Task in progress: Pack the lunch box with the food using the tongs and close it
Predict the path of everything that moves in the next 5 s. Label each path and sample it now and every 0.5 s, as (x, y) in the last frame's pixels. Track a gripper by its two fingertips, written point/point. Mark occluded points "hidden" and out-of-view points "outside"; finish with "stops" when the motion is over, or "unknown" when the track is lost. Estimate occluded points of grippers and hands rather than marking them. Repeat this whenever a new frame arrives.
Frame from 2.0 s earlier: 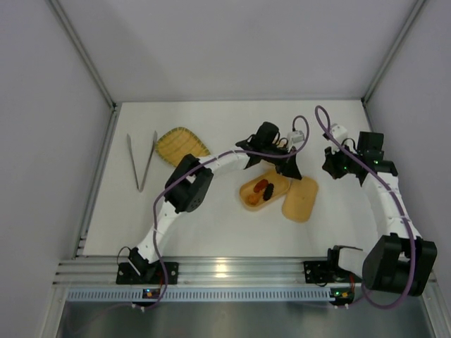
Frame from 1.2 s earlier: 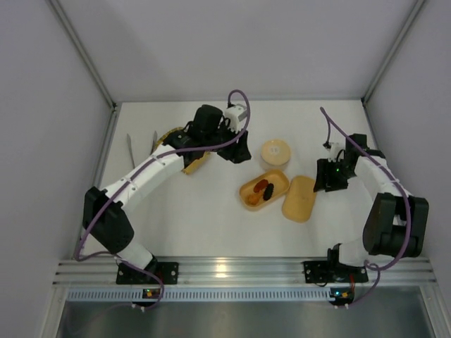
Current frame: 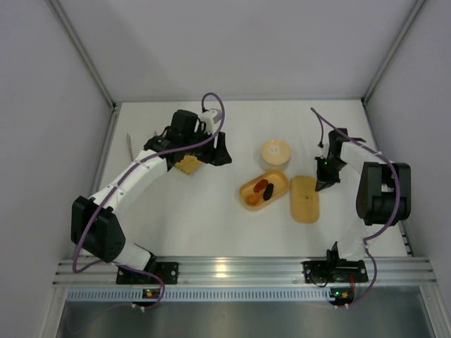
tan oblong lunch box lid: (304, 199) (305, 183) (300, 173) (284, 174) (264, 181) (248, 204) (251, 218) (252, 231) (251, 235) (251, 233) (256, 206)
robot's left gripper: (220, 156)/(231, 160) (237, 151)/(249, 159) (270, 160)/(281, 171) (282, 174)/(285, 177) (252, 169)/(253, 172) (242, 202)/(240, 205) (247, 216)/(246, 217) (247, 230)/(245, 231) (247, 231)/(245, 232) (246, 233)/(244, 233) (232, 202)/(226, 217)
robot's right gripper: (317, 190)/(317, 190) (323, 165)/(323, 165) (313, 161)/(313, 161) (303, 162)/(303, 162) (302, 159)/(318, 151) (281, 173)/(288, 171) (282, 182)/(285, 172) (274, 196)/(272, 184) (270, 212)/(269, 204) (268, 214)/(268, 214) (280, 194)/(280, 194)

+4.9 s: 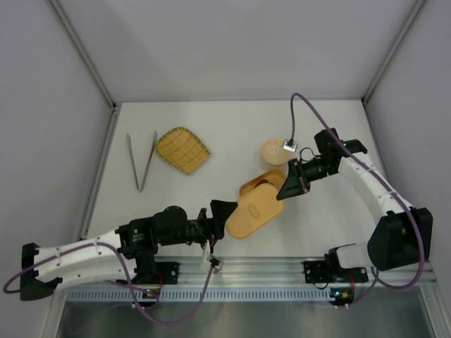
tan oblong lunch box lid: (254, 211) (264, 190) (266, 191) (263, 195) (263, 197) (262, 197) (262, 196) (263, 190) (264, 185) stops
robot's left gripper: (237, 205)/(230, 218) (207, 186)/(212, 212) (228, 153)/(236, 168) (245, 175)/(249, 182) (246, 181)/(251, 187) (250, 187)/(251, 188) (251, 187)/(252, 188) (250, 182)/(250, 183) (254, 175)/(254, 176) stops
robot's right gripper: (277, 197)/(277, 197) (291, 181)/(291, 181) (292, 185)/(292, 185) (287, 187)/(288, 187) (286, 188)/(286, 187) (286, 188)/(286, 188) (285, 189)/(287, 188) (284, 186)/(296, 183) (293, 177)/(308, 171) (295, 178)/(309, 170) (294, 178)/(303, 172)

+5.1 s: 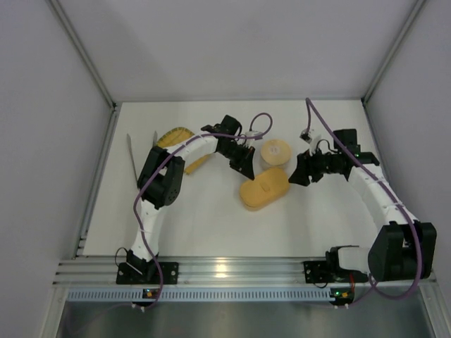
robot's left gripper: (253, 178)/(254, 179) (253, 178)/(253, 179) (253, 179)/(253, 179) (245, 176)/(251, 179) (231, 165)/(233, 166) (241, 187)/(241, 187) (249, 192)/(249, 192) (250, 192)/(250, 192) (252, 194)/(252, 194) (254, 198)/(255, 203) (255, 198)/(256, 203)
robot's right gripper: (289, 180)/(296, 174) (270, 185)/(275, 180) stops

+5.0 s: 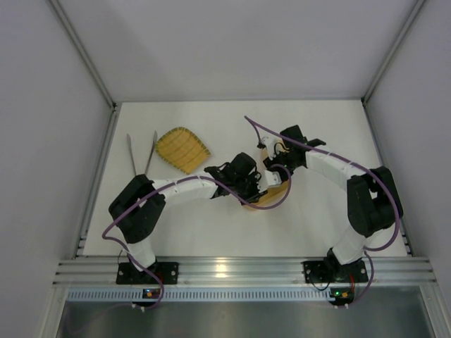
tan oblong lunch box lid: (264, 187) (264, 187) (264, 188) (263, 188) (263, 188) (267, 193) (279, 201) (285, 205) stops
tan oblong lunch box base: (264, 190) (264, 190) (264, 190) (263, 190) (263, 190) (266, 195) (279, 204) (285, 207) stops
round cream lidded container: (276, 156) (276, 156) (276, 156) (276, 156) (276, 156) (276, 156) (276, 156) (276, 156) (276, 156) (267, 161) (253, 172)
robot's left gripper: (256, 198)/(257, 203) (256, 197)/(257, 202) (251, 198)/(253, 204) (245, 178)/(248, 186) (241, 171)/(245, 176) (246, 181)/(247, 183) (267, 210)/(268, 213) (246, 147)/(252, 153) (234, 143)/(244, 147) (225, 149)/(235, 153) (215, 151)/(225, 154)
robot's right gripper: (272, 185)/(274, 183) (272, 187)/(275, 183) (275, 188)/(279, 184) (282, 179)/(286, 176) (296, 174)/(300, 172) (305, 174)/(310, 172) (307, 176)/(312, 174) (306, 169)/(316, 168) (291, 142)/(300, 144) (268, 148)/(272, 148) (256, 160)/(258, 159)

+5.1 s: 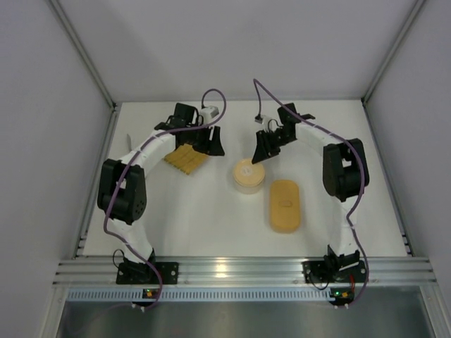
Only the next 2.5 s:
round cream lidded container: (249, 175) (249, 191) (252, 202) stops
robot's left gripper: (214, 150)/(224, 154) (206, 158)/(216, 161) (205, 162)/(216, 165) (202, 160)/(217, 166) (175, 144)/(192, 146) (142, 167)/(162, 165)
robot's right gripper: (252, 163)/(255, 163) (256, 180)/(258, 179) (262, 193)/(263, 191) (261, 192)/(266, 185) (285, 146)/(300, 138) (326, 163)/(346, 162)

